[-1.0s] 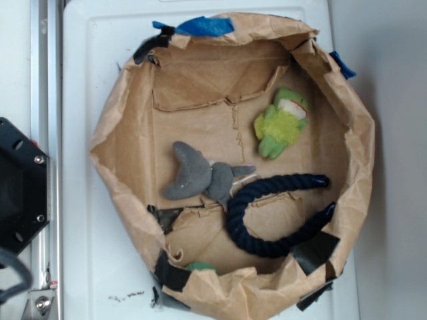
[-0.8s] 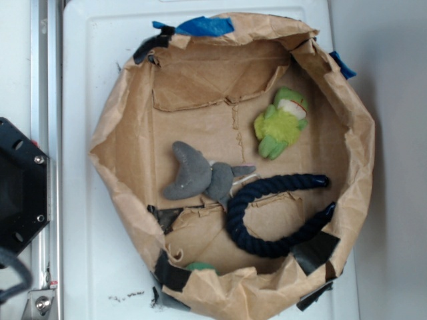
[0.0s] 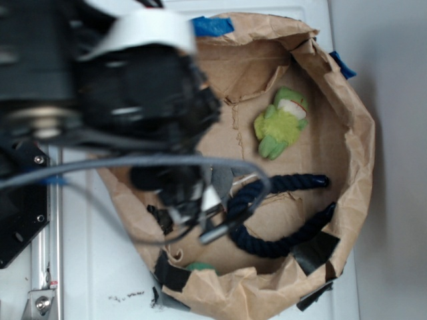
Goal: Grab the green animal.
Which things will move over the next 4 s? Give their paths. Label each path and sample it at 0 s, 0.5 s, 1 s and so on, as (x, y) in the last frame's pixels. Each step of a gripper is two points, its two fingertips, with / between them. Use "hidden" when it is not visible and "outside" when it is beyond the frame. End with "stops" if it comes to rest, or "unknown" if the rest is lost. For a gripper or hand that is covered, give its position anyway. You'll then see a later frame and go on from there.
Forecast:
green plush frog: (281, 123) (281, 123) (281, 123) (275, 122) (282, 119) (285, 120) (290, 122) (314, 119) hidden
green ball: (201, 281) (201, 281) (201, 281) (201, 280) (202, 273) (212, 256) (214, 265) (224, 275) (241, 281)
robot's right gripper: (160, 137)/(189, 213) (217, 134)/(260, 188) (261, 128)/(301, 173) (233, 122)/(269, 164) (251, 136)/(275, 165) (258, 148)/(271, 163) (255, 148)/(262, 169) (261, 148)/(264, 175) (223, 160)/(223, 188)

